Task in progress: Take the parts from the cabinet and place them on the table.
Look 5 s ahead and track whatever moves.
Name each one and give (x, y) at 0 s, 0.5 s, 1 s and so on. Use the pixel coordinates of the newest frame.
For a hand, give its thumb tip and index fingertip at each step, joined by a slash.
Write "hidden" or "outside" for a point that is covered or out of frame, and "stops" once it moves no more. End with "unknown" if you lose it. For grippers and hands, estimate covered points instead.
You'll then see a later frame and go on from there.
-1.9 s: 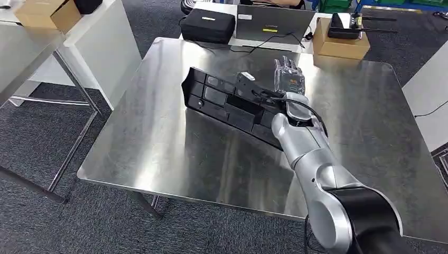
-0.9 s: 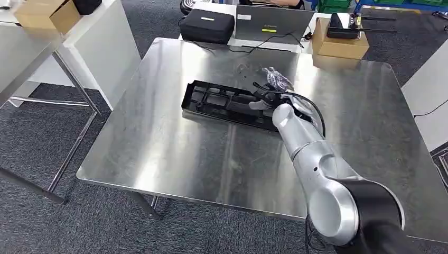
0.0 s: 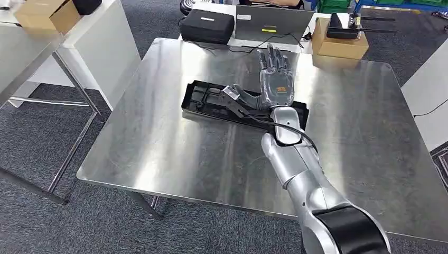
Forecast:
long black plastic part: (245, 106) (246, 106) (240, 102) (243, 93) (244, 80) (249, 67) (248, 56) (246, 46) (246, 36) (251, 25) (268, 22)
right robot hand: (235, 86)/(260, 51) (245, 85)/(271, 53) (255, 88)/(280, 56) (261, 91)/(286, 61) (266, 94)/(292, 63) (264, 95)/(289, 64) (259, 94)/(284, 64) (259, 115)/(281, 86) (264, 152)/(282, 124) outside outside

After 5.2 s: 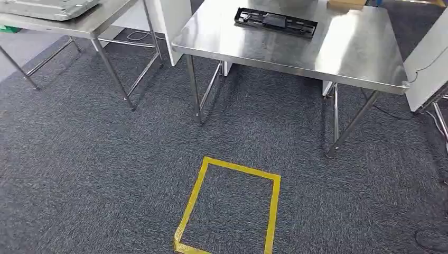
long black plastic part: (276, 23) (325, 31) (364, 37) hidden hidden hidden hidden hidden hidden hidden hidden

